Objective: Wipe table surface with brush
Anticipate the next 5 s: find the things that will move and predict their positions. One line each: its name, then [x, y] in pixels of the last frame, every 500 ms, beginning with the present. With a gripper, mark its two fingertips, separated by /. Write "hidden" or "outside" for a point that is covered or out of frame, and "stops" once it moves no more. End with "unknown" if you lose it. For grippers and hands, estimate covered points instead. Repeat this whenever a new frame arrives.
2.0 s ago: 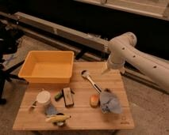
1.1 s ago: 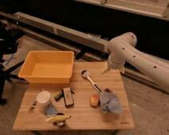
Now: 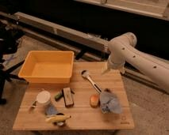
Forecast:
white and black dish brush: [91, 81] [91, 81] [91, 81] [91, 81] [91, 81] [91, 82] [92, 82] [93, 79] [92, 76] [92, 79] [93, 82]
robot's right gripper: [120, 73]/[101, 74] [119, 73]/[101, 75] [108, 78]/[92, 83] [103, 80]/[88, 85] [100, 82]/[85, 87] [96, 85]/[89, 87] [93, 86]/[91, 86] [94, 80]/[92, 80] [92, 76]/[90, 77] [93, 79]/[91, 80] [93, 79]/[92, 79]

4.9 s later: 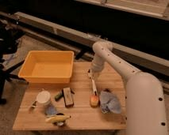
white and black dish brush: [93, 82] [93, 82] [93, 82] [93, 82] [93, 82] [93, 82] [93, 82] [93, 83] [94, 80] [98, 77] [101, 78]
robot's right gripper: [93, 79]/[92, 79] [96, 78]/[91, 79] [100, 80]/[85, 84] [100, 82]/[85, 86] [100, 83]/[85, 87] [100, 84]/[85, 88] [97, 86]/[89, 88] [94, 86]/[93, 86] [93, 82]/[92, 83] [97, 79]/[97, 79] [104, 82]/[103, 82]

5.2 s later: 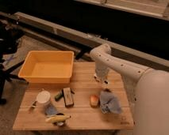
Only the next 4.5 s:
white and black dish brush: [101, 79] [90, 79] [86, 77] [91, 75] [97, 74] [102, 73] [106, 74] [105, 75] [99, 77] [91, 79]
robot's right gripper: [102, 82]/[101, 83] [90, 83]/[89, 83] [86, 81]/[86, 82] [92, 79]/[92, 80] [99, 78]/[98, 78] [105, 77]/[104, 78] [111, 79]/[111, 79] [108, 82]/[108, 82] [102, 83]/[102, 83] [95, 82]/[88, 86]

